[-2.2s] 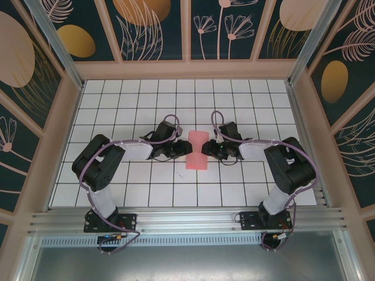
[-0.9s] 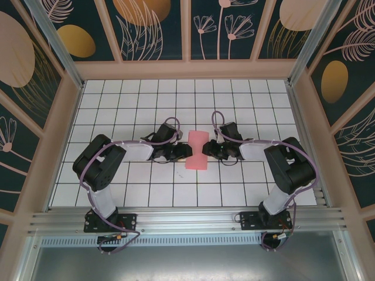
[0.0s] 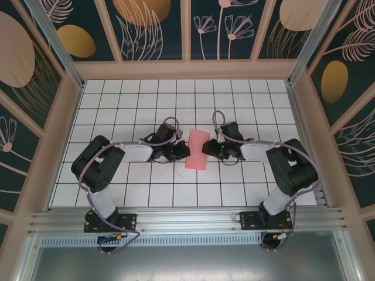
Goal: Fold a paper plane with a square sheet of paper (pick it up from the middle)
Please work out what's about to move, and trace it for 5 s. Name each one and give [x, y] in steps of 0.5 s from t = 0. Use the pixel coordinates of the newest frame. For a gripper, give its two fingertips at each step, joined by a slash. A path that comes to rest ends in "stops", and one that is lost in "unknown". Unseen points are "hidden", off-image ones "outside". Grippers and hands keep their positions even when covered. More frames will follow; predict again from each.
robot's left gripper: [190, 155]/[190, 154] [188, 152]/[188, 151] [188, 151]/[188, 151] [187, 152]/[189, 150] [177, 149]/[187, 143] [178, 146]/[184, 143] [182, 152]/[185, 151] [189, 154]/[190, 154] [184, 153]/[185, 153] [179, 156]/[180, 155] [184, 161]/[185, 160]
robot's right gripper: [203, 150]/[209, 152] [196, 157]/[203, 155] [185, 163]/[192, 157] [187, 157]/[188, 156] [190, 153]/[190, 153] [196, 148]/[196, 148] [201, 152]/[201, 152] [201, 150]/[201, 150] [196, 153]/[196, 153] [191, 152]/[191, 152] [191, 153]/[191, 153]

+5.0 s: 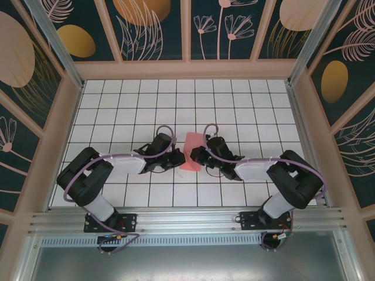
robot's left gripper: [184, 161]/[185, 160] [184, 163]/[185, 162] [184, 162]/[186, 162] [185, 162]/[186, 161] [185, 161]/[187, 161] [186, 161]/[187, 160] [185, 161]/[187, 160] [185, 161]/[187, 160] [183, 159]/[186, 158] [189, 144]/[194, 143] [191, 146]/[195, 144]
robot's right gripper: [191, 153]/[191, 153] [196, 153]/[196, 153] [200, 152]/[200, 152] [201, 154]/[202, 154] [202, 149]/[202, 149] stops

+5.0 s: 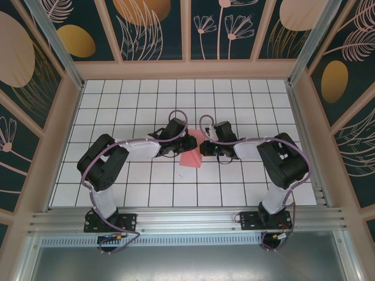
robot's left gripper: [191, 145]/[195, 144] [190, 145]/[194, 143] [190, 145]/[194, 144] [189, 145]/[193, 144] [188, 143]/[193, 141] [184, 158]/[186, 157] [183, 160]/[184, 159] [183, 159]/[185, 159] [182, 157]/[186, 156] [189, 147]/[192, 146] [187, 152]/[189, 151]

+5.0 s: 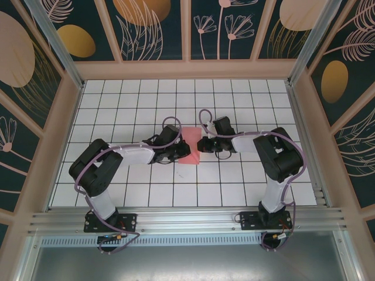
robot's left gripper: [187, 152]/[189, 151] [183, 157]/[185, 156] [193, 143]/[194, 143] [191, 147]/[193, 146] [189, 148]/[192, 147] [186, 142]/[189, 140] [184, 144]/[187, 142] [184, 135]/[187, 134] [182, 142]/[185, 141] [187, 140]/[188, 139] [190, 151]/[191, 150]

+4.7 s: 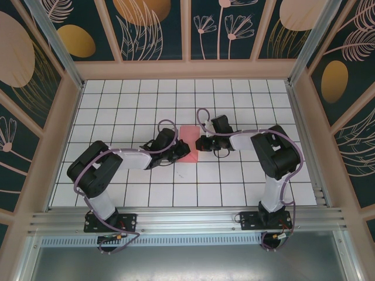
robot's left gripper: [188, 150]/[189, 149] [190, 153]/[191, 152] [190, 151]/[192, 150] [192, 153]/[194, 152] [192, 155]/[194, 154] [194, 154]/[196, 153] [195, 158]/[197, 157] [197, 156]/[198, 156] [197, 158]/[199, 157] [182, 138]/[183, 137] [186, 142]/[187, 142]

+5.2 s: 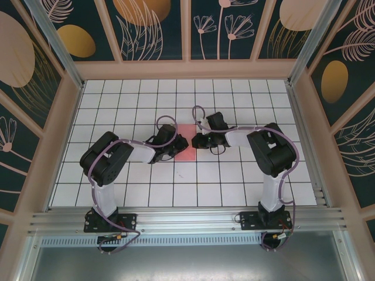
robot's right gripper: [192, 145]/[193, 145] [192, 144]/[194, 144] [188, 157]/[188, 157] [191, 157]/[191, 157] [196, 159]/[196, 159] [192, 152]/[192, 152] [193, 155]/[193, 155] stops

